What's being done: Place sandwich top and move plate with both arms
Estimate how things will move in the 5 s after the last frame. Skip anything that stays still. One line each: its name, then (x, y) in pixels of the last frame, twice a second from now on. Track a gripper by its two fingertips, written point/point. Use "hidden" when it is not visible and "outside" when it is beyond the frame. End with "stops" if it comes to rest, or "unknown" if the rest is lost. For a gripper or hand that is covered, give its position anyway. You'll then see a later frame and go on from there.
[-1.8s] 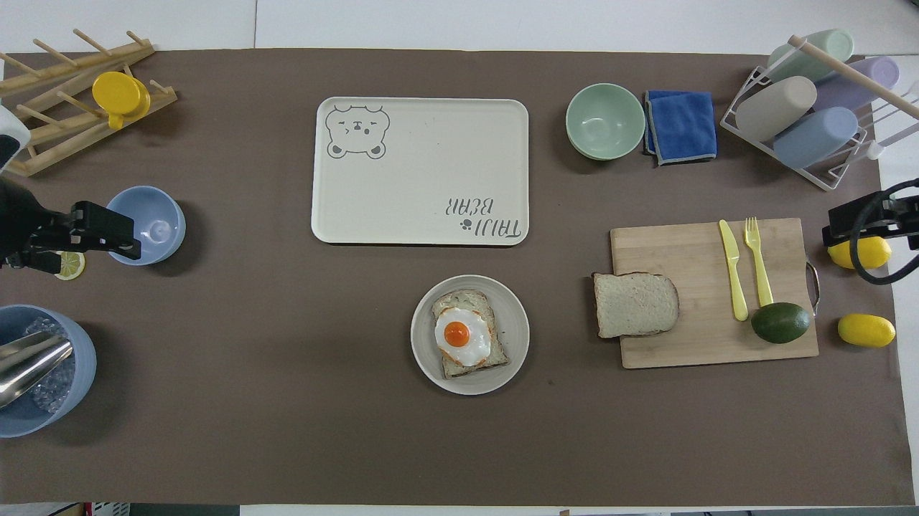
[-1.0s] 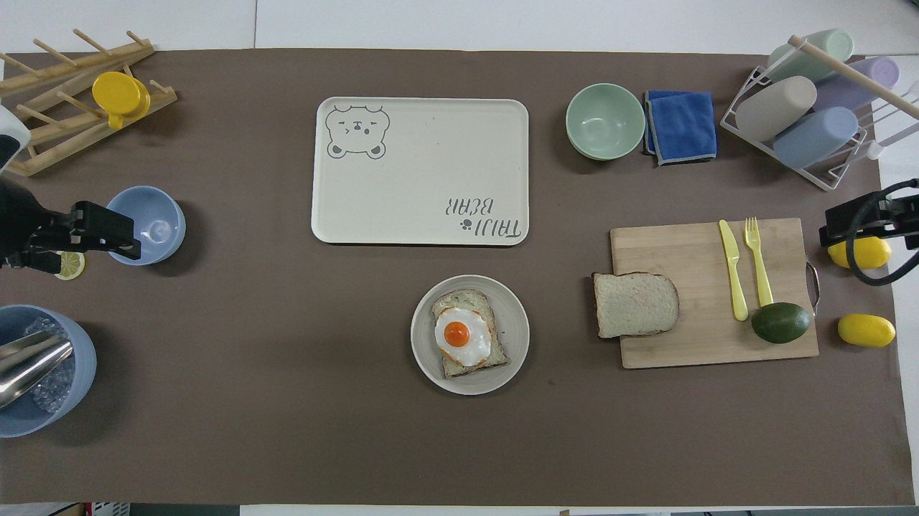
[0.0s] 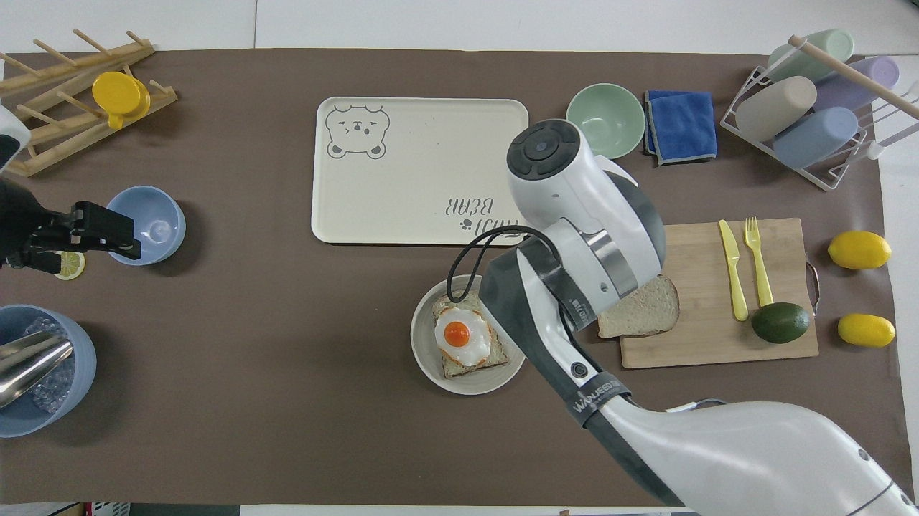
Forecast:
plain bread slice: (635, 304) (635, 304) (635, 304) (635, 304) (628, 297) (526, 313) (480, 336) stops
robot's left gripper: (131, 248)/(55, 262) (131, 248)/(55, 262) (131, 248)/(55, 262) (131, 248)/(55, 262) (131, 248)/(55, 262) (131, 248)/(55, 262) (131, 248)/(55, 262) (131, 248)/(55, 262) (147, 262)/(70, 274) (292, 300)/(228, 300) (361, 311)/(304, 311)
robot's right gripper: (610, 268)/(553, 268) (633, 296)/(580, 300) (632, 306)/(582, 311) (628, 310)/(600, 313) (607, 306)/(600, 307) (508, 325)/(504, 326) (450, 351)/(446, 352) (450, 342)/(419, 347) (568, 264)/(501, 267) (808, 241)/(729, 241) (889, 243)/(813, 241)

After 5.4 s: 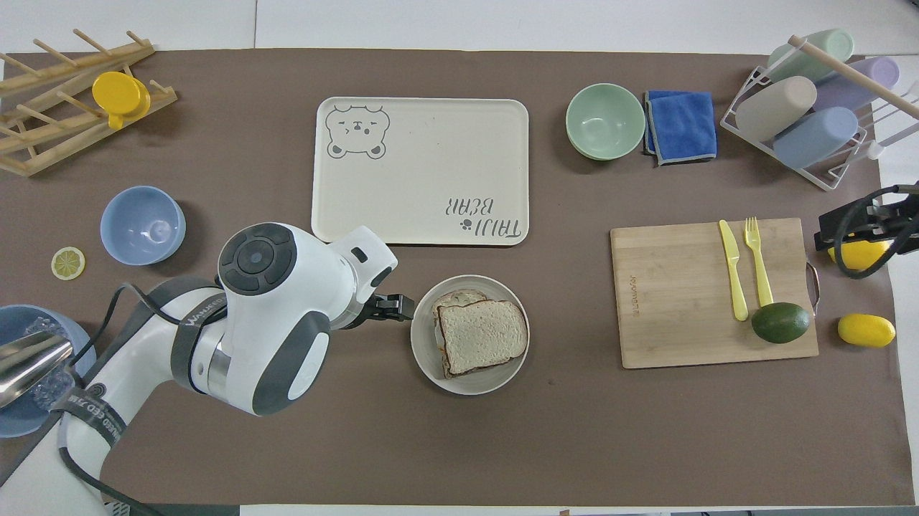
plain bread slice: (481, 335) (481, 335) (481, 335) (475, 333) (474, 322) (457, 273) (434, 211) (429, 170) (436, 168) stops
round white plate: (470, 334) (470, 334) (470, 334) (465, 331) (464, 324) (445, 278) (425, 220) (420, 179) (428, 176) (434, 181) (434, 181)
bread slice with fried egg: (468, 333) (468, 333) (468, 333) (464, 331) (464, 324) (446, 279) (425, 221) (420, 181) (428, 178) stops
robot's left gripper: (398, 310)/(345, 309) (423, 319)/(384, 321) (423, 320)/(393, 324) (412, 326)/(404, 327) (410, 326)/(408, 327) (388, 284)/(385, 284) (358, 213)/(356, 214) (362, 180)/(361, 181) (372, 177)/(370, 178) (385, 176)/(348, 182) (314, 157)/(266, 166)
robot's right gripper: (897, 245)/(821, 242) (903, 244)/(828, 244) (905, 244)/(830, 244) (905, 245)/(829, 245) (907, 254)/(831, 254) (918, 266)/(840, 266) outside/(849, 256) outside/(846, 255) outside/(845, 255) outside/(841, 255) (916, 252)/(837, 255)

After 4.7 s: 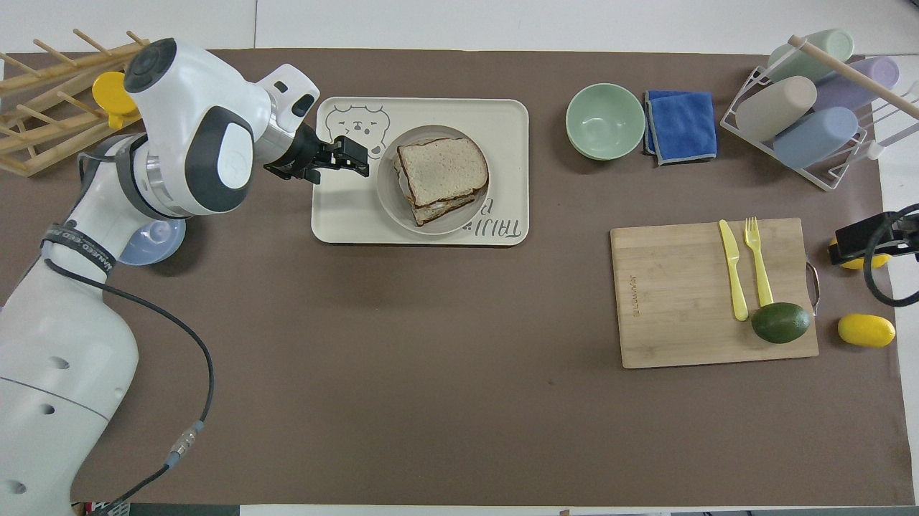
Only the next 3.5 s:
robot's left gripper: (360, 165)/(315, 173) (263, 162)/(208, 167) (140, 196)/(64, 199) (89, 270)/(3, 276) (128, 257)/(52, 263) (125, 248)/(49, 253) (126, 240)/(50, 245) (126, 239)/(49, 245)

